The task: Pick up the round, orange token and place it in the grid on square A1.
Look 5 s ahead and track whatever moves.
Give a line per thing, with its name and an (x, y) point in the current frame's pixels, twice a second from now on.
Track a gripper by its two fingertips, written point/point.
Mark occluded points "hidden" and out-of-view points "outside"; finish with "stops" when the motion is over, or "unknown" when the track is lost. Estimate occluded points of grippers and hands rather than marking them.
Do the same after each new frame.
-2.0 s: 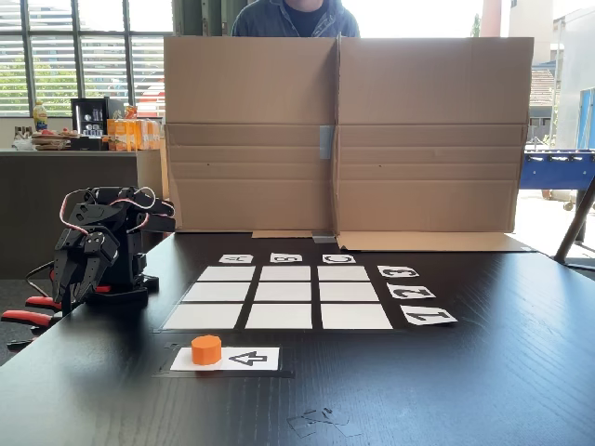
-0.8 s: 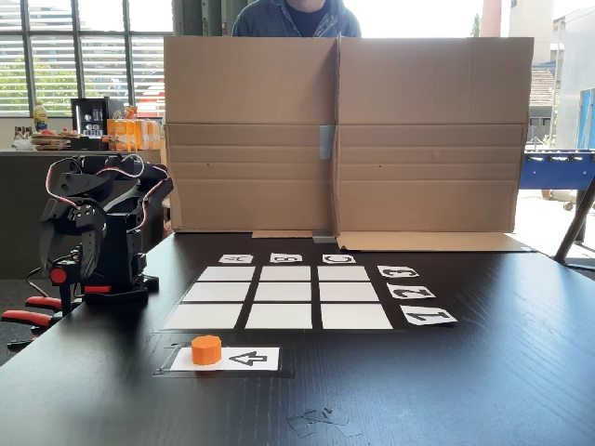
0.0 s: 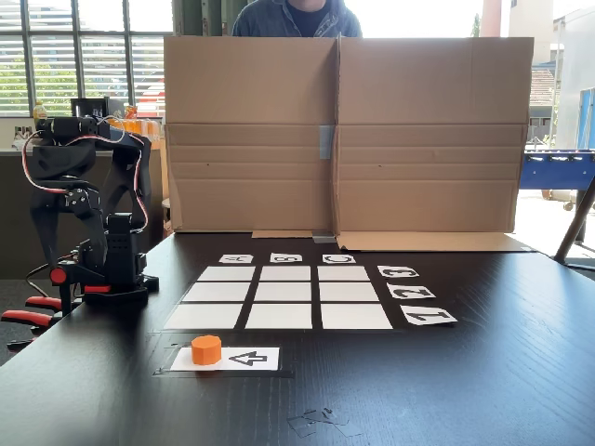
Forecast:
orange token: (206, 350) (206, 350) (206, 350) (206, 350) (206, 350) (206, 350) (205, 350) (202, 351) (201, 351) (195, 307) (179, 253)
black robot gripper: (53, 274)/(99, 273) (90, 286)/(141, 281) (139, 302)/(191, 289) (174, 320)/(223, 306) (180, 340)/(229, 324) (182, 353)/(232, 335) (185, 360)/(230, 344) (186, 361)/(222, 350) (185, 361)/(218, 352) (179, 317)/(213, 310) (162, 261)/(196, 256)

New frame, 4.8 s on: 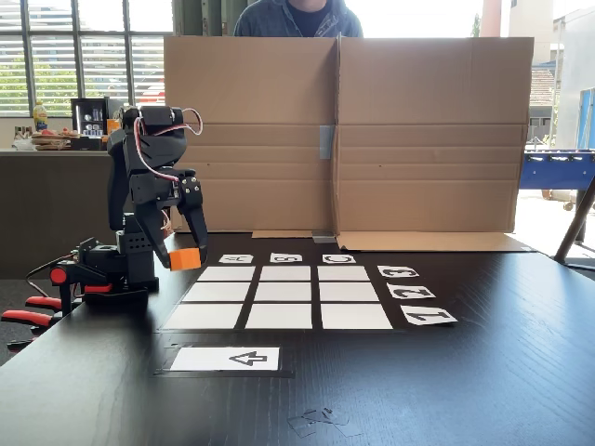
orange token: (185, 259) (169, 242) (169, 261) (171, 281) (183, 302) (193, 308) (196, 308) stops
black robot gripper: (168, 269)/(203, 263) (153, 250)/(186, 246) (154, 270)/(184, 264) (158, 290)/(184, 282) (172, 311)/(196, 301) (183, 317)/(205, 306) (187, 319)/(210, 307) (190, 320)/(214, 307) (184, 300)/(213, 289) (172, 266)/(209, 258) (159, 231)/(205, 228)

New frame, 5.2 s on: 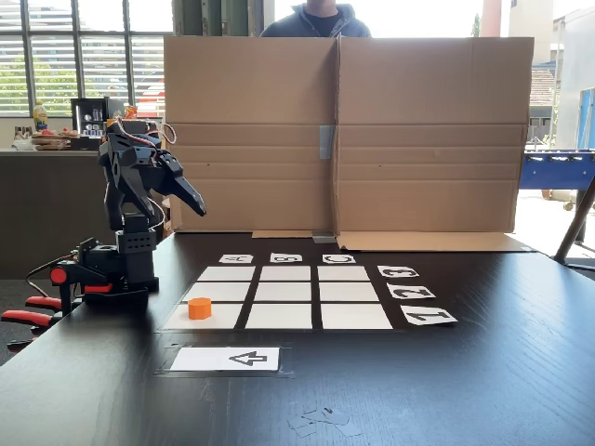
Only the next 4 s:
black robot gripper: (154, 217)/(204, 216) (85, 204)/(130, 205) (58, 258)/(81, 259) (57, 292)/(69, 290) (58, 306)/(67, 303) stops

